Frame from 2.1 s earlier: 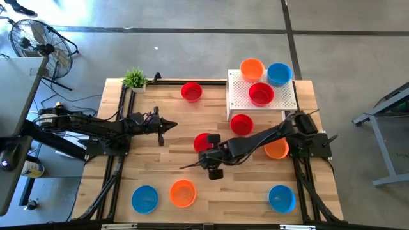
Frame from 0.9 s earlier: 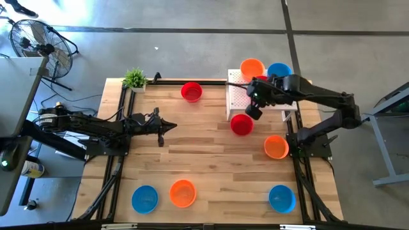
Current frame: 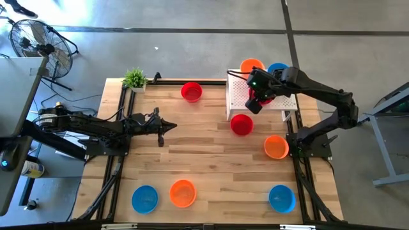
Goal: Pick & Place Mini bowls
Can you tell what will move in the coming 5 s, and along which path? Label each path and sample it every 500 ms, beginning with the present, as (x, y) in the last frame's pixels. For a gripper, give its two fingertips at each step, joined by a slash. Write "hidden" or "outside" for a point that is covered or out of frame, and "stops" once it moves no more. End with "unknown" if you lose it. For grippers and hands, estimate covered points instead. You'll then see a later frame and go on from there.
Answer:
orange mini bowl: (276, 147) (276, 147) (276, 147) (276, 147) (276, 147) (276, 147) (273, 148) (260, 152) (243, 154) (252, 150) (255, 149)
robot's right gripper: (256, 95)/(256, 95) (253, 98)/(254, 97) (251, 101)/(252, 99) (234, 120)/(234, 119) (243, 143)/(243, 142) (261, 154)/(264, 151) (264, 154)/(268, 150) (254, 160)/(255, 159) (238, 168)/(238, 167) (252, 164)/(254, 160) (261, 152)/(267, 146)

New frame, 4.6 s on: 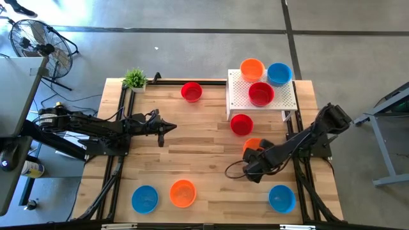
orange mini bowl: (255, 149) (255, 149) (254, 149) (242, 148) (247, 101) (253, 67) stops
robot's right gripper: (253, 163)/(255, 158) (261, 154)/(267, 147) (251, 163)/(253, 157) (243, 165)/(243, 165) (232, 108)/(232, 108) (248, 70)/(248, 70) (246, 74)/(246, 74) (246, 75)/(248, 73) (247, 75)/(247, 75) (244, 77)/(246, 74) (238, 86)/(238, 85)

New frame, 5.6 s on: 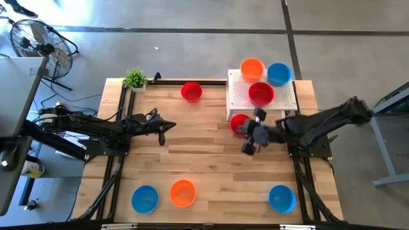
red mini bowl: (242, 125) (242, 125) (242, 125) (242, 125) (243, 125) (243, 127) (238, 120) (258, 89) (265, 88) stops
robot's right gripper: (237, 129)/(237, 127) (242, 140)/(245, 135) (239, 139)/(241, 133) (241, 137)/(242, 133) (242, 137)/(243, 134) (239, 138)/(239, 138) (235, 133)/(235, 133) (252, 103)/(252, 103) (257, 95)/(257, 95) stops

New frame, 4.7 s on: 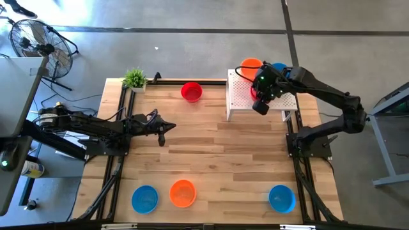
blue mini bowl: (282, 199) (282, 199) (282, 199) (282, 199) (282, 199) (282, 199) (282, 199) (282, 199) (282, 199) (280, 198) (269, 187)
robot's right gripper: (257, 97)/(257, 97) (257, 97)/(257, 97) (257, 97)/(259, 94) (259, 97)/(260, 95) (259, 99)/(260, 98) (259, 133)/(259, 133) (265, 166)/(265, 164) (274, 190)/(276, 184) (277, 189)/(278, 183) (276, 193)/(277, 187) (270, 177)/(270, 177)

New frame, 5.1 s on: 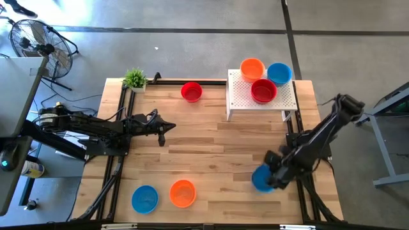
blue mini bowl: (265, 178) (262, 155) (261, 156) (261, 156) (260, 157) (257, 157) (242, 146) (239, 96) (258, 79) (280, 72) (280, 73)
robot's right gripper: (269, 168)/(269, 168) (269, 148)/(270, 148) (260, 160)/(262, 154) (259, 171)/(261, 164) (255, 168)/(258, 162) (254, 167)/(254, 167) (240, 162)/(240, 162) (235, 109)/(235, 109) (258, 78)/(258, 78) (277, 77)/(277, 77) (275, 78)/(275, 77)

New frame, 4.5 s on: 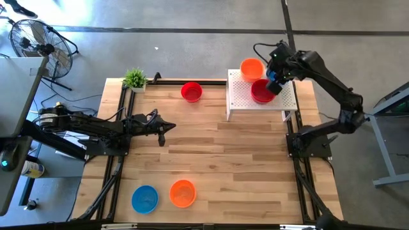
robot's left gripper: (176, 125)/(176, 125) (176, 125)/(176, 125) (176, 125)/(176, 125) (176, 125)/(176, 125) (176, 125)/(176, 125) (176, 125)/(176, 125) (176, 125)/(176, 125) (180, 138)/(180, 138) (175, 156)/(175, 156) (173, 171)/(172, 176) (163, 184)/(159, 192)
robot's right gripper: (277, 77)/(277, 77) (275, 78)/(275, 77) (272, 80)/(275, 76) (270, 74)/(271, 73) (248, 88)/(248, 88) (248, 94)/(248, 94) (245, 105)/(245, 105) (247, 125)/(247, 125) (248, 134)/(248, 134) stops

